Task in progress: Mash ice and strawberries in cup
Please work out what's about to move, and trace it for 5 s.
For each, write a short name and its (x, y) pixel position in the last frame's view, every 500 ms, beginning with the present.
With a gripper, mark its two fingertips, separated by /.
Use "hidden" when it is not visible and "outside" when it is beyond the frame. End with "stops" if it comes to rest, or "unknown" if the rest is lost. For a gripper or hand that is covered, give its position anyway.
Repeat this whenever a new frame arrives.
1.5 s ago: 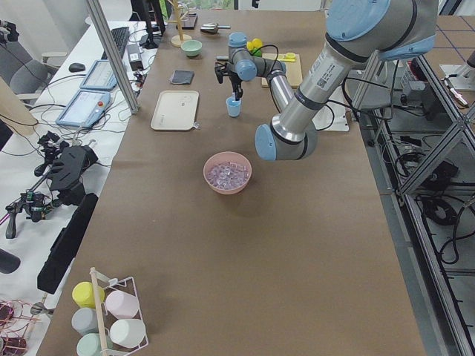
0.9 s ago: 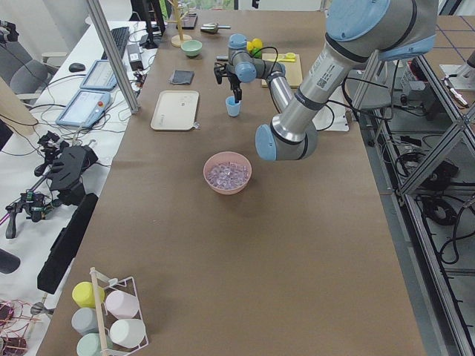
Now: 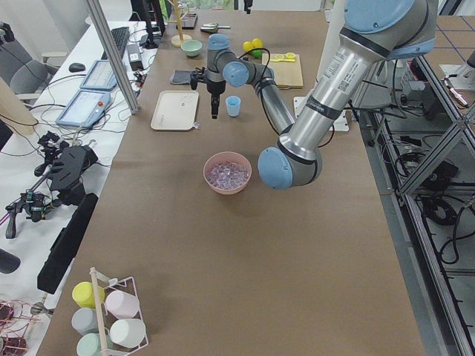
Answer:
robot's left gripper: (215, 118)/(216, 105) (204, 143)/(208, 130) (197, 166)/(205, 151) (197, 171)/(205, 155) stops
robot's right gripper: (248, 13)/(246, 10) (240, 29)/(239, 26) (245, 56)/(244, 51) (250, 75)/(248, 68) (249, 79)/(247, 71) (248, 80)/(246, 74) (246, 78)/(245, 75) (241, 78)/(241, 75) (235, 87)/(235, 84) (232, 96)/(232, 93) (232, 100)/(232, 95)

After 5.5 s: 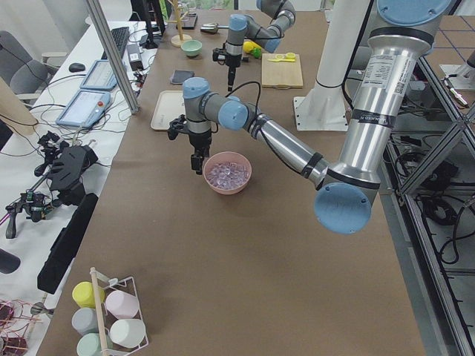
robot's left gripper: (199, 174)/(207, 158) (199, 180)/(207, 162) (196, 199)/(205, 180) (193, 220)/(202, 199) (187, 236)/(198, 214) (189, 233)/(199, 210) (190, 230)/(199, 207) (190, 226)/(199, 203) stops
robot's right gripper: (229, 92)/(230, 85) (227, 61)/(226, 55) (229, 37)/(226, 32) (236, 19)/(232, 13) (240, 14)/(236, 9) (235, 29)/(234, 24) (227, 47)/(226, 41) (225, 53)/(225, 48) (225, 57)/(225, 52) (224, 59)/(224, 55) (224, 59)/(224, 57)

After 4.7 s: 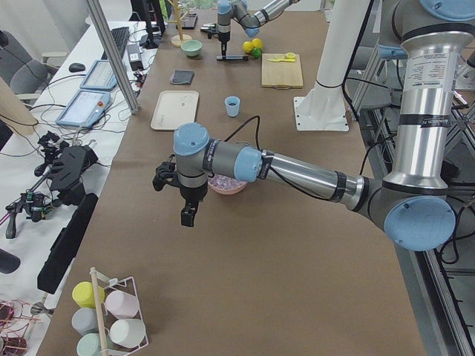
steel muddler with black tip: (232, 58) (229, 54) (226, 51) (226, 53) (228, 62) (229, 70) (228, 76) (224, 78) (219, 81) (220, 83) (222, 85)
robot's right gripper: (224, 59)/(224, 56) (222, 59)/(222, 57) (217, 50)/(217, 48) (217, 52)/(216, 50) (221, 59)/(220, 57) (222, 64)/(221, 62) (218, 66)/(217, 64) (212, 69)/(211, 67) (212, 72)/(210, 70) (216, 76)/(214, 73) (216, 78)/(215, 75)

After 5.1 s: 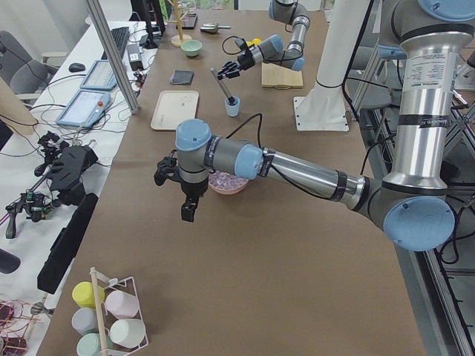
steel muddler with black tip: (223, 86) (224, 88) (224, 81) (225, 74) (224, 79) (224, 85) (224, 88) (224, 82) (223, 69) (222, 57) (227, 51)
robot's right gripper: (216, 78)/(215, 76) (217, 81)/(216, 78) (218, 80)/(216, 78) (218, 65)/(216, 63) (217, 69)/(215, 66) (216, 79)/(215, 76) (217, 82)/(216, 79) (218, 74)/(216, 71) (212, 62)/(210, 60) (210, 54)/(209, 52) (220, 49)/(219, 47)

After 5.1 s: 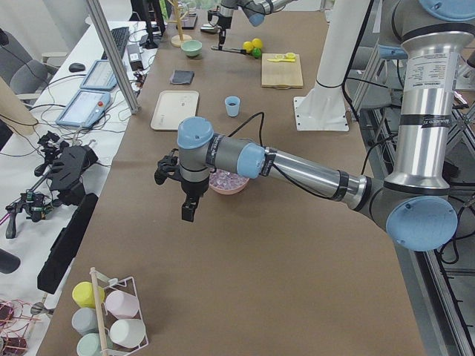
robot's left gripper: (190, 220)/(199, 197) (190, 218)/(199, 196) (189, 217)/(198, 194) (189, 217)/(198, 195) (191, 226)/(199, 203) (191, 233)/(197, 209) (191, 237)/(198, 211) (191, 241)/(198, 216) (195, 252)/(202, 226) (204, 266)/(208, 237) (208, 264)/(212, 235)
robot's right gripper: (221, 50)/(221, 48) (221, 56)/(221, 54) (223, 57)/(223, 55) (223, 57)/(223, 53) (219, 43)/(220, 38) (218, 21)/(218, 16) (229, 7)/(227, 2) (234, 5)/outside stops

